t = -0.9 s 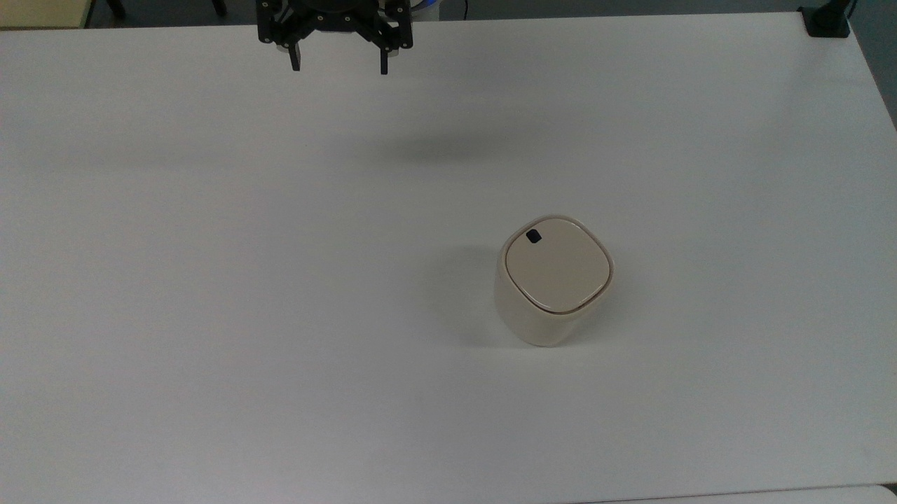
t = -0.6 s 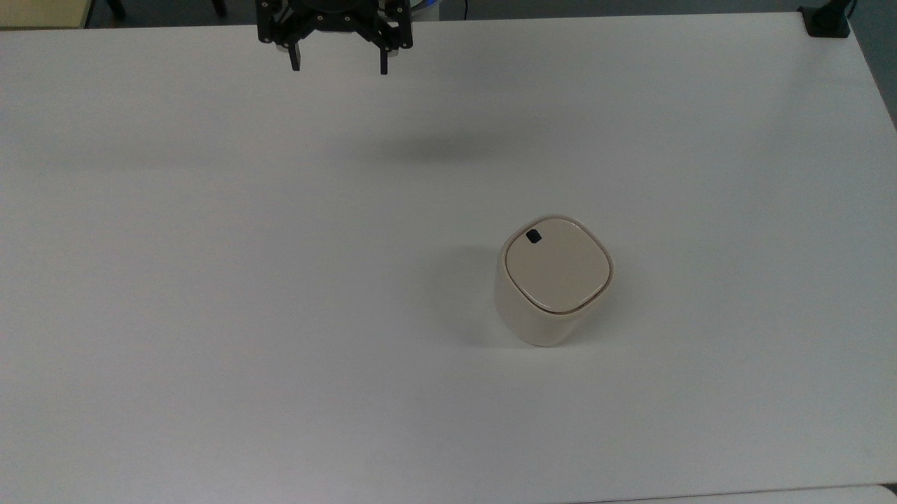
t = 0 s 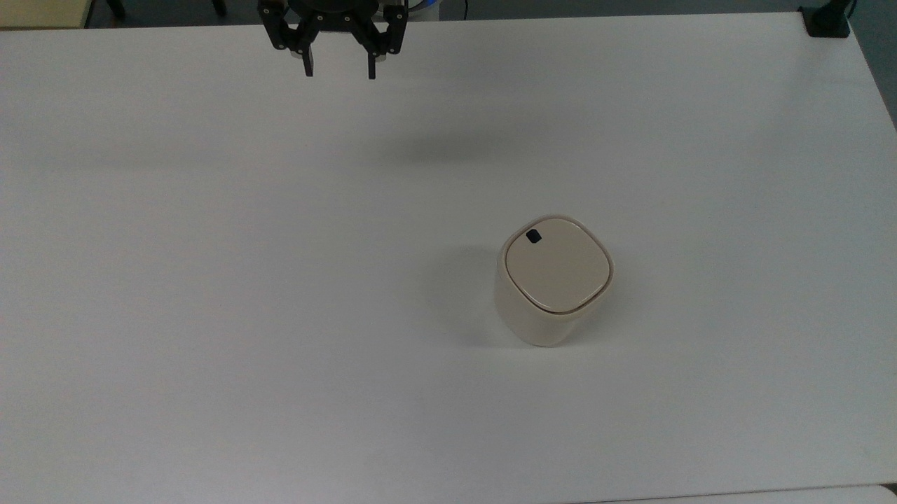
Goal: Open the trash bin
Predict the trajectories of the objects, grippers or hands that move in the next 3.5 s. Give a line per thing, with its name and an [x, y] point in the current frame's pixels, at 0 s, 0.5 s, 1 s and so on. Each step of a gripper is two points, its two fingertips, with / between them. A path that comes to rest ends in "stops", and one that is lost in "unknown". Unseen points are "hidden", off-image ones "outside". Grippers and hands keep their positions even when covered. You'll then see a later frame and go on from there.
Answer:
beige trash bin lid: [558, 265] [558, 265] [558, 265] [558, 265] [558, 266] [558, 266] [586, 275] [591, 275]
gripper: [311, 71]/[370, 74] [340, 78]/[347, 78] [403, 148]/[408, 147] [513, 231]/[515, 231] [551, 255]/[552, 254] [550, 256]/[552, 255] [536, 233]/[541, 232] [422, 149]/[430, 148]

